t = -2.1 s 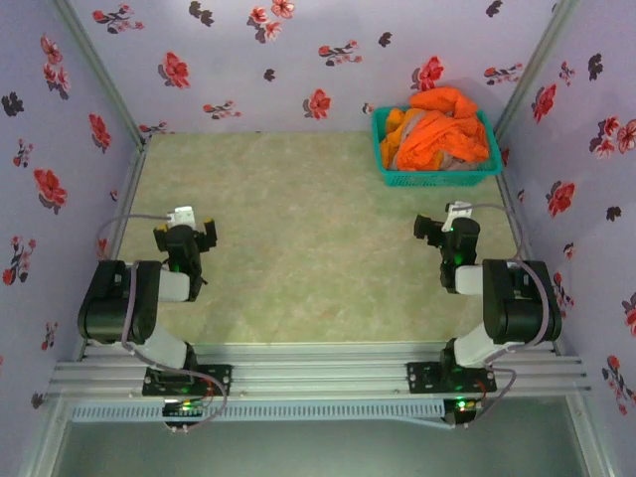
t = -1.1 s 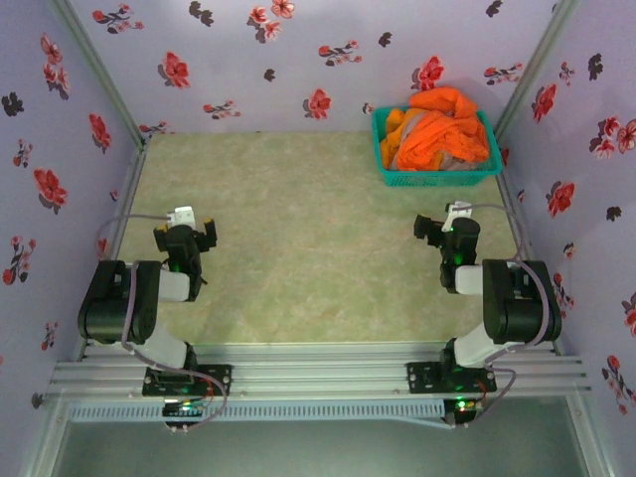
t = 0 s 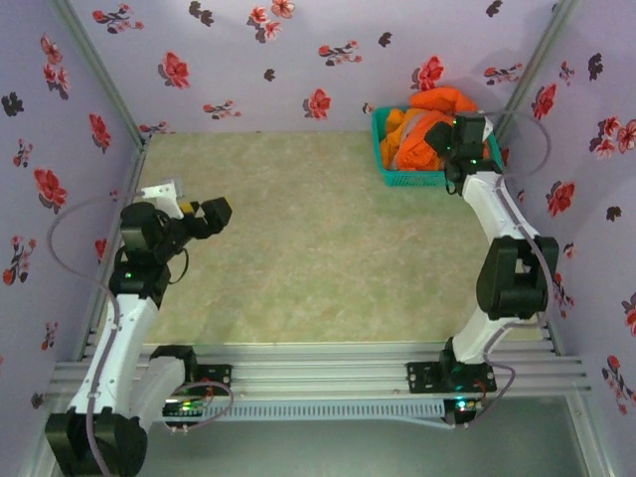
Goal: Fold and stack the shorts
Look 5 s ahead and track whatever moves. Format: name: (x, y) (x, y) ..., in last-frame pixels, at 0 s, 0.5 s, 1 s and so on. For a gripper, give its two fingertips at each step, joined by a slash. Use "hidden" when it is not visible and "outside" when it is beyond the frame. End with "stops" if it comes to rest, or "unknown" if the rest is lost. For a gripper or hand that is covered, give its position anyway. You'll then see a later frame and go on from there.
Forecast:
orange shorts: (443, 130) (442, 130) (441, 127) (440, 121) (441, 105) (436, 80) (333, 103) (285, 197) (286, 238) (291, 239) (291, 240)
robot's left gripper: (198, 203)/(226, 198) (205, 222)/(231, 218) (206, 227)/(232, 222) (205, 226)/(232, 222) (205, 225)/(231, 220) (206, 224)/(231, 218) (207, 222)/(231, 217) (193, 222)/(219, 213) (184, 246)/(207, 224) (195, 291)/(220, 265) (198, 307)/(222, 285)
robot's right gripper: (438, 133)/(455, 150) (438, 140)/(447, 156) (436, 133)/(437, 133) (438, 104)/(439, 105) (443, 72)/(444, 73) (436, 28)/(437, 29) outside (314, 135)/(315, 135) (373, 200)/(399, 200) (363, 240)/(390, 237) (360, 243)/(387, 241)

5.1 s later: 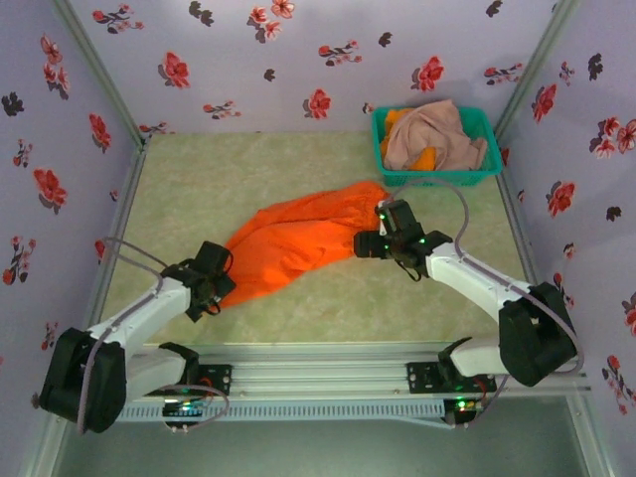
orange shorts: (291, 240) (295, 235) (294, 231) (289, 230) (274, 210) (217, 188) (222, 197) (244, 214) (266, 231) stops
robot's left gripper: (199, 307)/(222, 286) (216, 274)/(216, 274) (214, 236)/(214, 236) (212, 237)/(212, 237) (157, 169)/(157, 169) (85, 93)/(85, 93) (69, 70)/(69, 70) (183, 121)/(208, 109) (195, 147)/(228, 130) (234, 248)/(263, 233) (231, 268)/(259, 253)
robot's right gripper: (360, 243)/(387, 242) (361, 243)/(387, 243) (359, 252)/(382, 251) (359, 247)/(360, 247) (360, 187)/(361, 187) (327, 180)/(329, 180) (335, 180)/(336, 181) (360, 176)/(380, 191) (342, 220)/(366, 223) (341, 210)/(360, 220) (337, 204)/(342, 210)

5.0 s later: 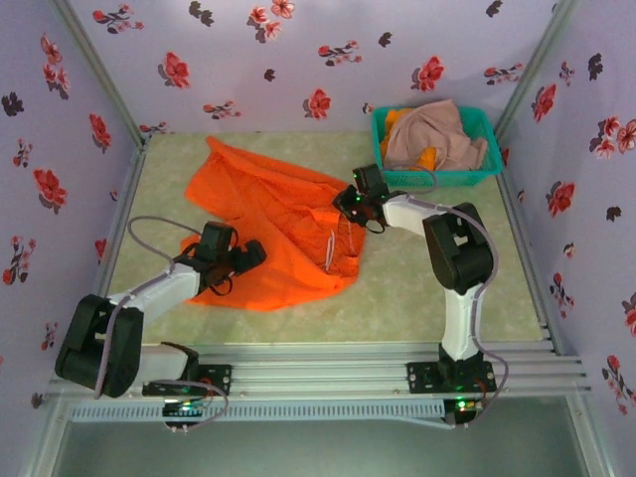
orange shorts: (266, 231) (272, 219) (271, 218) (271, 218) (271, 218) (271, 218) (273, 211) (275, 209) (280, 223) stops
robot's left gripper: (231, 269)/(259, 253) (228, 273)/(255, 257) (220, 265)/(248, 247) (211, 264)/(238, 244) (189, 291)/(217, 266) (186, 310)/(209, 287) (203, 293)/(206, 290) (187, 216)/(188, 215) (179, 241)/(212, 222) (189, 293)/(208, 275) (202, 289)/(209, 282)
robot's right gripper: (337, 204)/(342, 209) (349, 152)/(350, 154) (344, 162)/(365, 176) (351, 227)/(375, 226) (350, 242)/(360, 240) (351, 242)/(353, 242) (351, 241)/(352, 241) (362, 239)/(364, 239) (382, 263)/(383, 263) stops

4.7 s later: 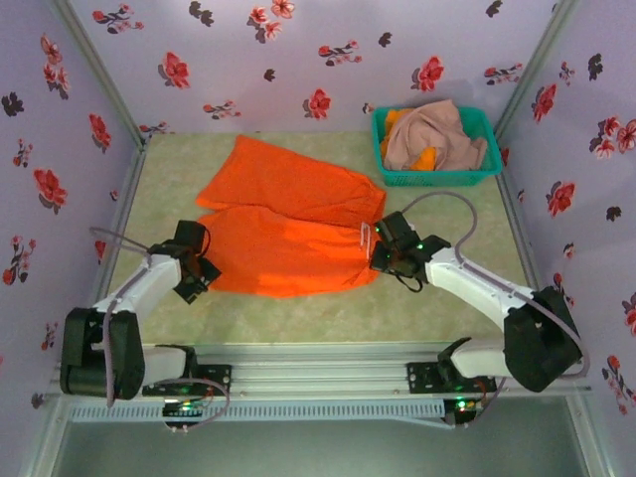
orange shorts: (282, 224) (286, 221) (288, 214) (287, 231) (287, 236) (288, 236) (290, 232) (292, 225) (294, 222) (295, 219) (296, 217)
robot's left gripper: (195, 292)/(210, 278) (203, 282)/(203, 282) (175, 231)/(175, 231) (189, 278)/(210, 263) (183, 299)/(206, 277) (193, 325)/(209, 310) (211, 303)/(211, 303) (201, 262)/(201, 262) (217, 231)/(217, 231) (212, 233)/(231, 218) (196, 257)/(212, 235)
robot's right gripper: (382, 260)/(384, 260) (384, 260)/(385, 260) (387, 247)/(388, 248) (391, 263)/(392, 264) (395, 266)/(396, 266) (395, 267)/(396, 268) (395, 268)/(396, 268) (396, 264)/(397, 264) (392, 261)/(393, 262) (391, 262)/(392, 263) (387, 261)/(388, 261)

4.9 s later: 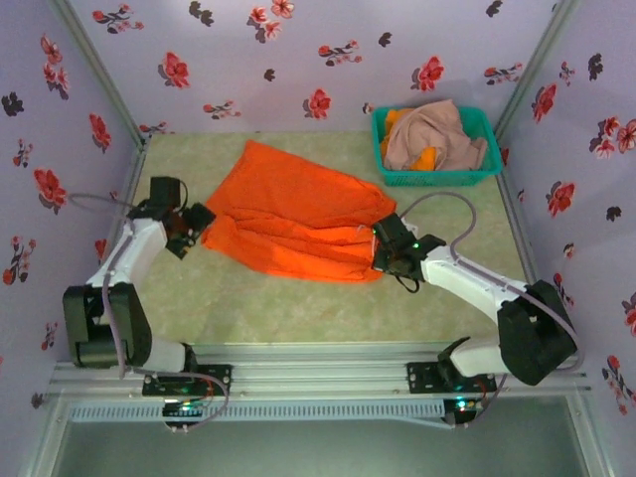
orange shorts: (296, 217) (296, 217) (296, 217) (295, 215) (290, 207) (271, 206) (266, 226) (272, 231) (279, 231) (286, 232) (288, 238)
robot's left gripper: (189, 245)/(208, 221) (211, 259)/(219, 244) (214, 249)/(220, 240) (217, 243)/(217, 243) (182, 211)/(182, 211) (149, 182)/(149, 182) (151, 191)/(151, 191) (172, 182)/(172, 182) (216, 163)/(216, 163) (186, 208)/(186, 208) (180, 236)/(180, 236)
robot's right gripper: (388, 261)/(389, 261) (386, 260)/(387, 261) (387, 261)/(388, 262) (387, 262)/(388, 262) (391, 251)/(392, 252) (394, 224)/(395, 224) (388, 248)/(389, 248) (386, 252)/(387, 253) (393, 264)/(393, 264) (369, 272)/(390, 279) (371, 241)/(395, 255)

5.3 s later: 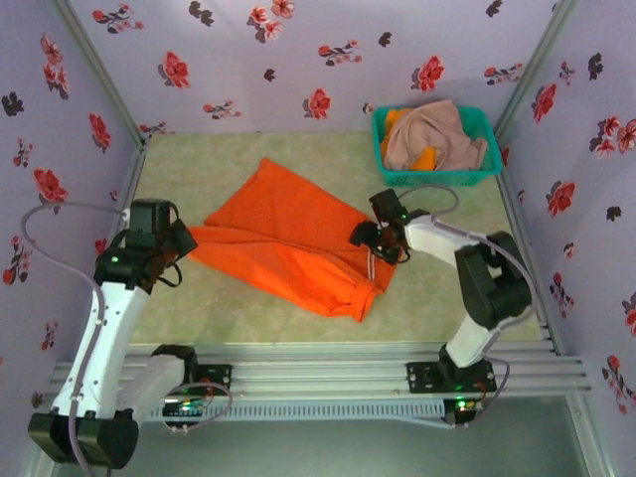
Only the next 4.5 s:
orange shorts: (290, 242) (272, 231) (272, 232) (272, 232) (272, 231) (271, 230) (266, 231) (248, 236) (248, 230) (253, 225)
robot's left gripper: (179, 239)/(179, 239) (165, 254)/(165, 254) (169, 261)/(169, 261) (169, 259)/(169, 259) (170, 260)/(170, 260) (171, 259)/(171, 259) (154, 238)/(154, 238) (131, 217)/(131, 217) (163, 182)/(163, 182) (188, 158)/(188, 158)
robot's right gripper: (357, 243)/(379, 255) (325, 200)/(348, 208) (328, 231)/(357, 208) (359, 304)/(360, 276) (358, 299)/(356, 279) (356, 290)/(354, 282) (351, 277)/(351, 276) (350, 274)/(350, 273) (357, 256)/(357, 255) (359, 233)/(359, 233)

